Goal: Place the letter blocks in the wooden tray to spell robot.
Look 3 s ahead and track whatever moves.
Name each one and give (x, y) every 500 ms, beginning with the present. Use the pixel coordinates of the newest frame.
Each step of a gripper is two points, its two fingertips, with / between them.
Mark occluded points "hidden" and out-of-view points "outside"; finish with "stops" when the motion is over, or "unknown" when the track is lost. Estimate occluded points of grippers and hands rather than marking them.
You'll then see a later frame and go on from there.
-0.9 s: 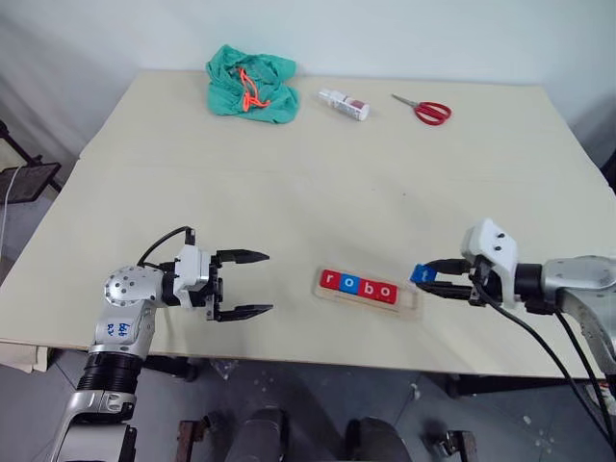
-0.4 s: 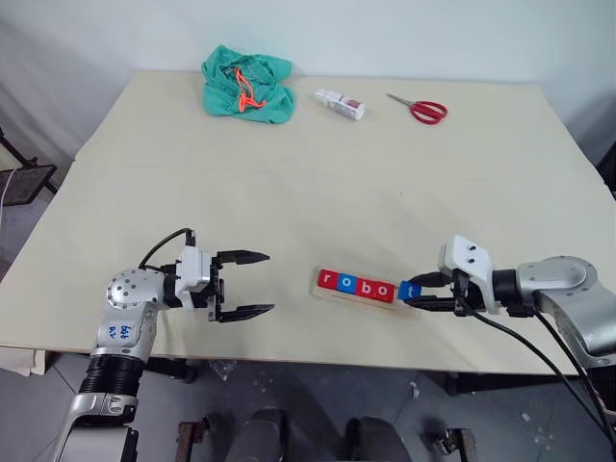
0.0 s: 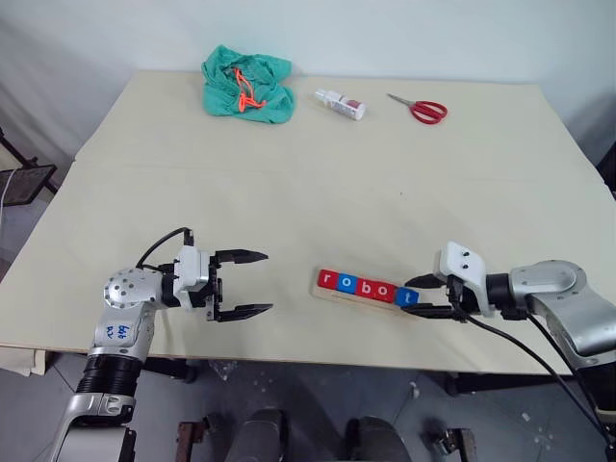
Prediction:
left gripper: (269, 257)/(273, 305) (268, 256)/(273, 304) (270, 254)/(275, 302) (270, 255)/(275, 304) (269, 254)/(275, 302) (258, 239)/(269, 283) (224, 238)/(239, 280)
right gripper: (404, 284)/(400, 308) (424, 274)/(414, 304) (422, 295)/(420, 302) (414, 299)/(414, 301) (420, 298)/(420, 300) (440, 299)/(436, 313) (466, 277)/(457, 310)

